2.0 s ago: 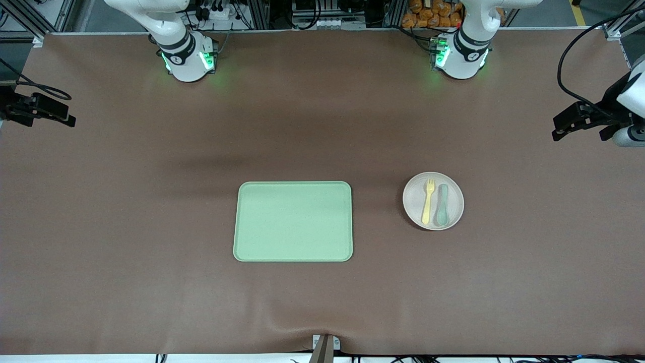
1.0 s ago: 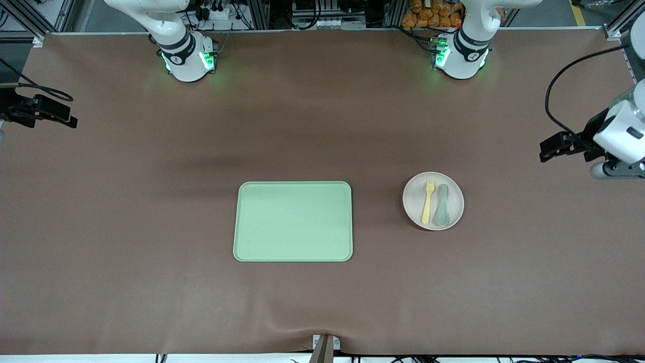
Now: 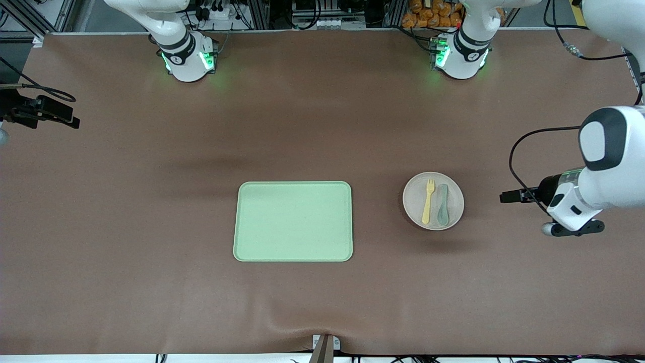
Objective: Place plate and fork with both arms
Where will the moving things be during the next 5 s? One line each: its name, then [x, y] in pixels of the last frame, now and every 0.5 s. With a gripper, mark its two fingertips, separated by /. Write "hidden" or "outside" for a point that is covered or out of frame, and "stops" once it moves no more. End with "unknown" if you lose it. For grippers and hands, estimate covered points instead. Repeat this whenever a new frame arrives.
round beige plate: [433, 201] [433, 201] [433, 201] [433, 201] [433, 201] [433, 201] [433, 201] [432, 202] [429, 204] [422, 206] [406, 210]
yellow fork: [428, 201] [428, 201] [428, 201] [428, 201] [428, 201] [428, 201] [428, 201] [428, 203] [425, 205] [417, 207] [402, 210]
grey-green spoon: [443, 205] [443, 205] [443, 205] [443, 205] [443, 205] [443, 205] [443, 205] [443, 206] [440, 208] [433, 210] [418, 213]
robot's left gripper: [502, 199]/[531, 196] [479, 211]/[506, 208] [465, 205]/[491, 206] [456, 204]/[476, 206] [458, 205]/[471, 208] [453, 205]/[462, 207] [456, 206]/[461, 207] [458, 207]/[460, 207] [457, 209]/[458, 209] [449, 210]/[450, 210] [437, 214]/[438, 214]

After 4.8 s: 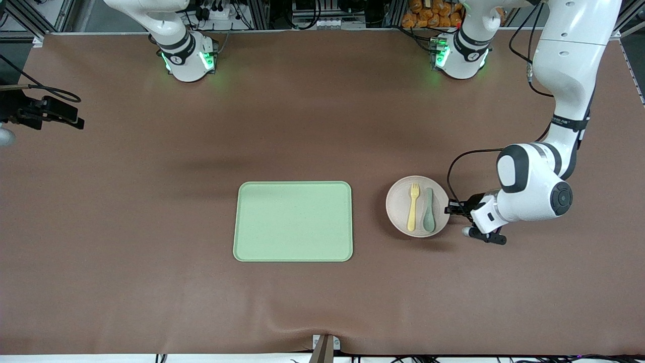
round beige plate: [417, 207] [392, 213] [361, 219] [328, 224] [317, 224] [306, 225] stops
yellow fork: [413, 207] [388, 214] [357, 220] [324, 225] [313, 225] [302, 225] stops
grey-green spoon: [429, 210] [405, 216] [373, 221] [340, 225] [329, 225] [318, 226] stops
robot's left gripper: [445, 211]/[446, 211] [420, 216]/[422, 216] [383, 219]/[385, 219] [355, 220]/[357, 220] [334, 219]/[335, 219] [329, 220]/[330, 220] [321, 222]/[336, 222] [339, 231]/[367, 231] [380, 227]/[413, 226] [440, 229]/[476, 227] [486, 221]/[524, 221]
robot's right gripper: [41, 125]/[81, 124] [42, 125]/[82, 124] [42, 125]/[82, 124] [43, 125]/[83, 124] [43, 125]/[83, 124] [43, 125]/[83, 124] [43, 125]/[83, 124] [43, 125]/[83, 124] [58, 134]/[98, 132] [123, 170]/[160, 162] [178, 199]/[212, 191]

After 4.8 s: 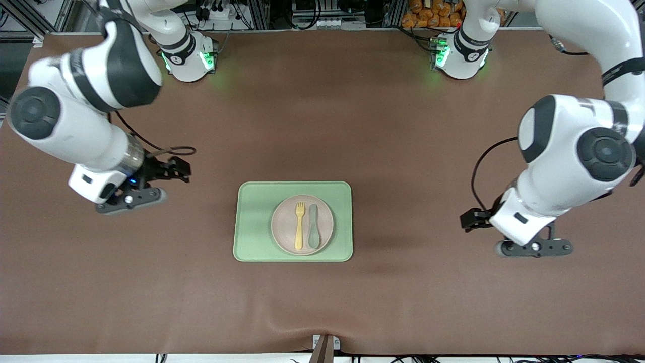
robot's left gripper: [466, 229]/[504, 228] [498, 199]/[536, 200] [508, 143]/[547, 143] [511, 138]/[551, 138] [512, 146]/[553, 146] [525, 149]/[566, 147] [545, 150]/[587, 147] [547, 150]/[589, 147] [548, 150]/[590, 148] [545, 150]/[587, 148] [542, 150]/[584, 148]
robot's right gripper: [149, 187]/[185, 178] [205, 207]/[237, 200] [234, 213]/[265, 208] [259, 216]/[287, 211] [264, 217]/[291, 213] [269, 217]/[296, 214] [275, 218]/[298, 216] [280, 219]/[302, 218] [284, 219]/[305, 217] [290, 215]/[309, 213] [291, 215]/[306, 214]

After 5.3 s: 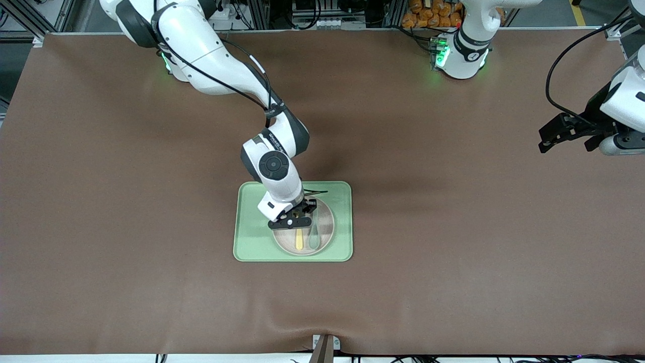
yellow fork: [299, 225] [294, 227] [288, 230] [265, 234] [244, 235] [250, 230] stops
robot's right gripper: [295, 215]/[302, 215] [293, 215]/[301, 215] [291, 216]/[299, 216] [261, 223]/[269, 224] [241, 222]/[249, 223] [247, 217]/[255, 218] [247, 218]/[255, 218] [247, 218]/[255, 218] [245, 218]/[257, 218] [231, 219]/[258, 220] [202, 224]/[231, 225]

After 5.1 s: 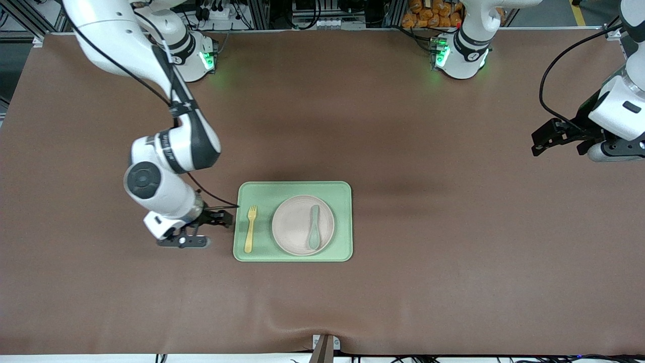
robot's right gripper: [195, 225]/[224, 225] [135, 214]/[167, 210] [103, 179]/[138, 172] [77, 147]/[116, 140] [39, 127]/[81, 124] [37, 127]/[79, 126] [37, 127]/[79, 126] [32, 132]/[75, 129] stops

